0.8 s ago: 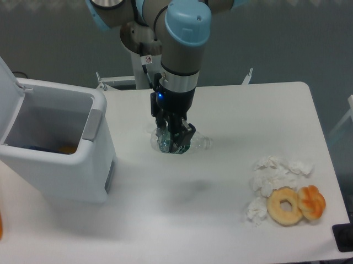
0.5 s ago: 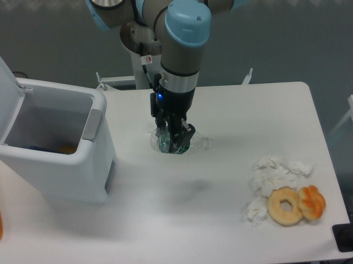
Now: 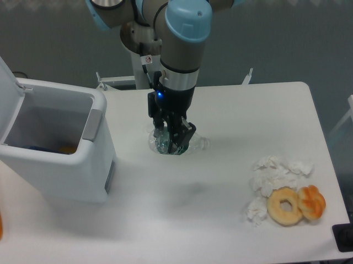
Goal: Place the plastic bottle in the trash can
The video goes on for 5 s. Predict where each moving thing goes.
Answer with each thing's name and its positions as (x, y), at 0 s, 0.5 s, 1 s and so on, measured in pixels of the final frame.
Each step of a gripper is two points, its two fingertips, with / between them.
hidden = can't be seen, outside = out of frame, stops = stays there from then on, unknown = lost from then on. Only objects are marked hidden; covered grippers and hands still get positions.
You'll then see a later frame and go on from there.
clear plastic bottle with green label: (175, 142) (161, 138) (136, 120) (112, 101) (89, 79) (67, 75) (50, 81) (41, 91) (37, 103) (35, 114) (36, 116)
gripper: (173, 150)/(159, 135) (162, 148)/(145, 134) (144, 128)/(123, 116) (114, 109)/(91, 94) (96, 83)/(70, 67) (75, 75)/(49, 58) (54, 90)/(30, 70) (46, 104)/(23, 85) (46, 113)/(24, 94) (43, 127)/(22, 108) (45, 129)/(23, 109)

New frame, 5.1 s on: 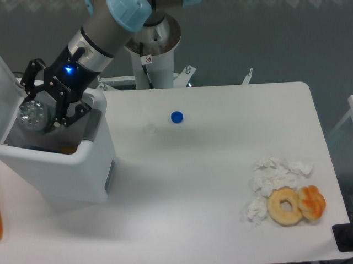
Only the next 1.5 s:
gripper: (45, 129)/(23, 109) (53, 130)/(22, 101) (91, 125)/(57, 99) (134, 130)/(106, 109)

